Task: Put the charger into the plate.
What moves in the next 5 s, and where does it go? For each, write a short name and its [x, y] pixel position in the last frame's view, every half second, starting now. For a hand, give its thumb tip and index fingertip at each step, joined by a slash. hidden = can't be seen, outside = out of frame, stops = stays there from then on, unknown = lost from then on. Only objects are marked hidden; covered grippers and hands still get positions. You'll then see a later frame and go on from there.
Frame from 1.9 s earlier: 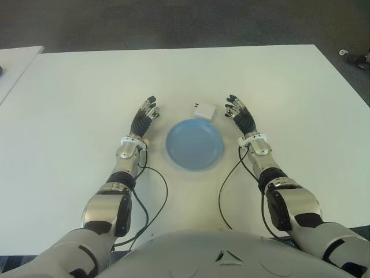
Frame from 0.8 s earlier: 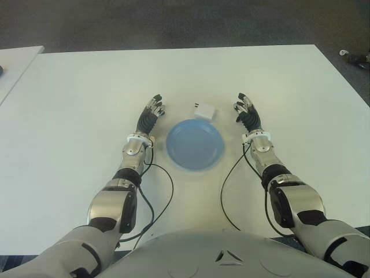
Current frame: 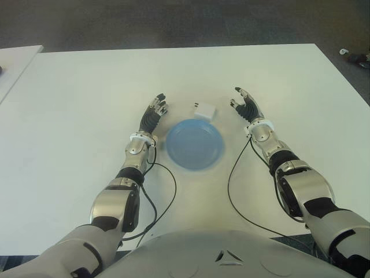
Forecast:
right robot hand: [231, 100]/[235, 88] [224, 96]/[228, 83] [220, 97]/[223, 85] [216, 97]/[219, 84] [212, 102]/[214, 88] [207, 105]/[209, 92] [203, 109]/[204, 95] [199, 112]/[201, 99] [199, 114]/[201, 100] [200, 116]/[203, 100] [203, 121]/[208, 101]

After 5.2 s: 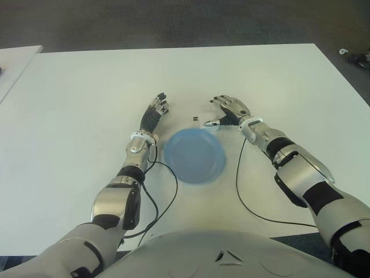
white charger: [208, 120] [215, 123] [224, 124] [230, 125] [233, 125] [231, 123] [220, 116] [211, 119] stops
right robot hand: [205, 124]/[210, 101] [213, 125]/[219, 102] [222, 126]/[228, 103] [228, 128]/[233, 105] [232, 132]/[235, 109] [235, 132]/[235, 112] [226, 123]/[227, 105] [224, 122]/[222, 103] [222, 123]/[220, 104] stops

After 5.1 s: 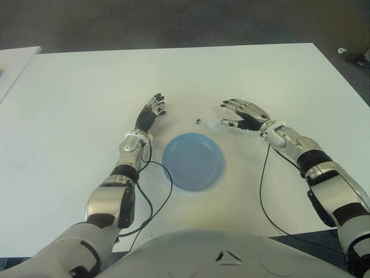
left robot hand: [164, 105]/[160, 94] [164, 105]/[161, 94] [164, 105]/[161, 94] [166, 106]/[162, 94] [167, 107]/[164, 94] [169, 108]/[166, 94] stops
right robot hand: [221, 122]/[220, 105] [221, 116]/[222, 99] [222, 114]/[223, 96] [221, 112]/[223, 95] [223, 107]/[230, 90] [225, 102]/[237, 85] [224, 102]/[238, 86] [217, 109]/[231, 94] [209, 113]/[223, 100] [201, 117]/[214, 105] [198, 118]/[210, 106]

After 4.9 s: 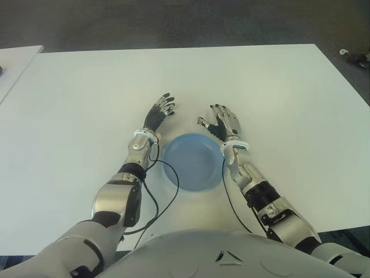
right robot hand: [198, 118]/[210, 106] [198, 117]/[210, 104] [200, 117]/[212, 104] [201, 116]/[213, 103] [203, 116]/[215, 102] [205, 118]/[217, 104] [205, 123]/[219, 109] [204, 125]/[218, 110] [202, 126]/[217, 110] stops

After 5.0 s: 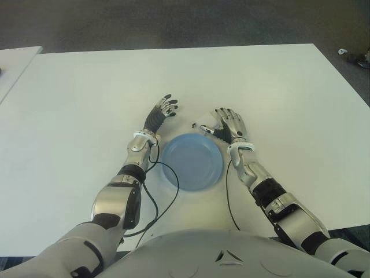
white charger: [206, 122] [207, 122] [208, 122] [213, 122] [216, 121] stops
right robot hand: [200, 126]/[216, 110] [201, 127]/[217, 109] [204, 127]/[220, 109] [211, 125]/[228, 108] [215, 124]/[232, 108] [216, 124]/[233, 108] [217, 124]/[235, 108] [218, 122]/[234, 106] [218, 120]/[233, 105] [219, 107]/[234, 90] [216, 107]/[230, 89]

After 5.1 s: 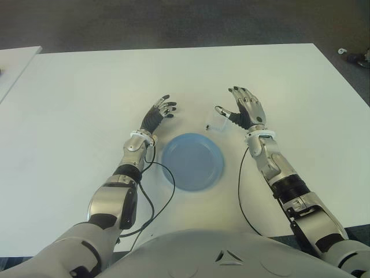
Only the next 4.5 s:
right robot hand: [216, 107]/[229, 89] [210, 118]/[218, 98] [208, 125]/[212, 106] [209, 127]/[212, 109] [210, 127]/[213, 109] [211, 127]/[214, 109] [211, 125]/[215, 107] [211, 125]/[215, 106] [211, 127]/[215, 107] [211, 129]/[214, 108]

